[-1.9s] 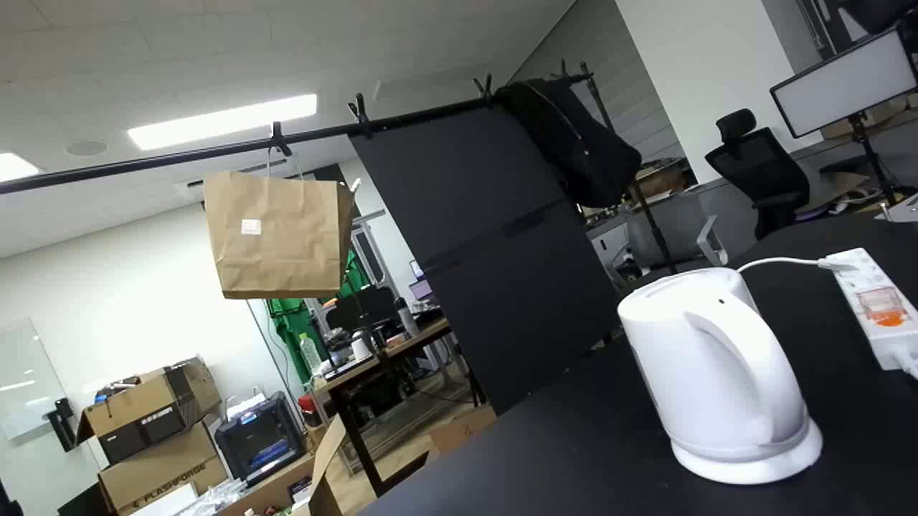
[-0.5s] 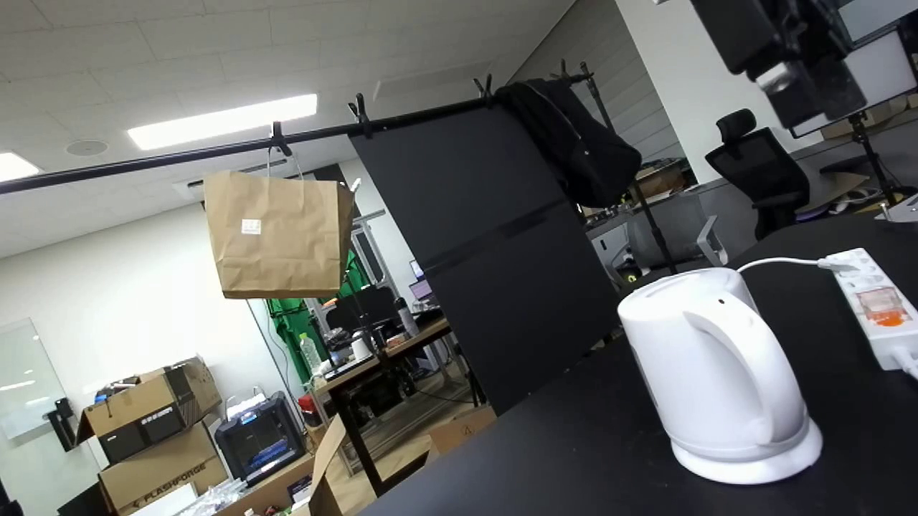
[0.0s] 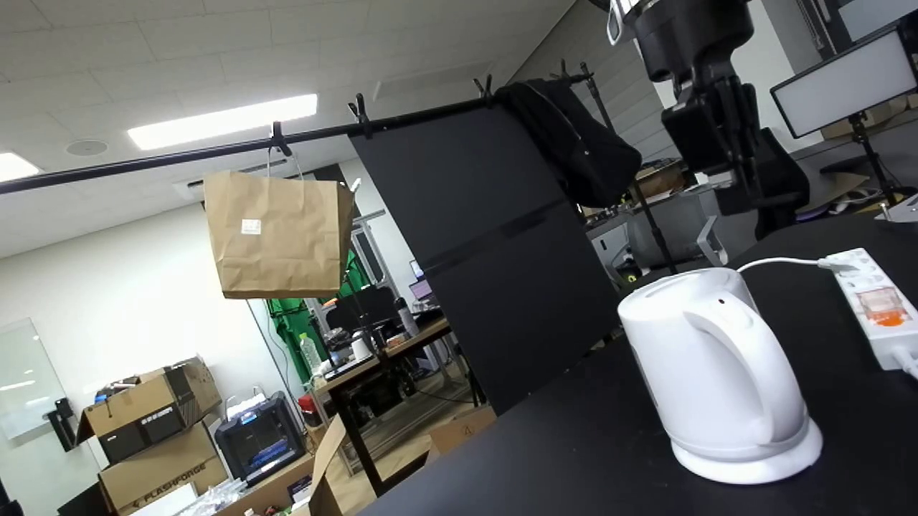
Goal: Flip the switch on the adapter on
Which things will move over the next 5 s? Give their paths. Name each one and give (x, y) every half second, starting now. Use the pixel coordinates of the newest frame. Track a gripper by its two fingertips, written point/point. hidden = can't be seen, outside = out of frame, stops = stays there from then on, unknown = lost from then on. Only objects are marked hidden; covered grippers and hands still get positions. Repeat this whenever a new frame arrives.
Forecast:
black robot gripper: (737, 211)/(776, 201) (774, 225)/(790, 217) (815, 218)/(831, 209) (828, 214)/(842, 206) (841, 211)/(853, 203) (844, 207)/(855, 201) (841, 205)/(850, 199) (838, 202)/(847, 198) (842, 208)/(850, 204) (857, 227)/(865, 222) (873, 263)/(883, 259)

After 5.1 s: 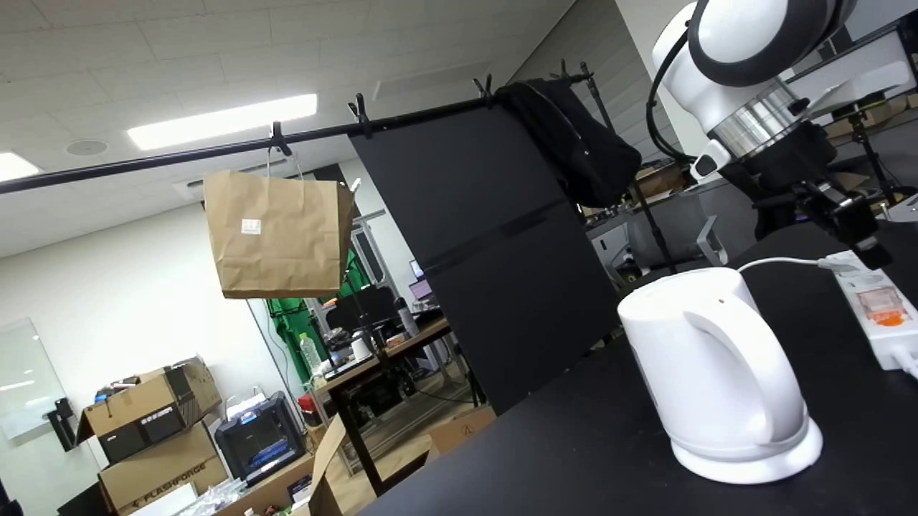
white power strip with orange switch: (879, 310) (879, 310) (879, 310) (874, 310) (874, 310) (875, 310) (869, 309) (864, 309) stops
black robot gripper: (875, 268)/(885, 264) (878, 271)/(888, 266) (880, 300)/(891, 296) (868, 324)/(879, 318) (870, 325)/(882, 319) (872, 325)/(883, 320) (870, 322)/(882, 318) (869, 318)/(880, 316) (854, 306)/(865, 306) (838, 280)/(848, 279) (886, 266)/(896, 264)

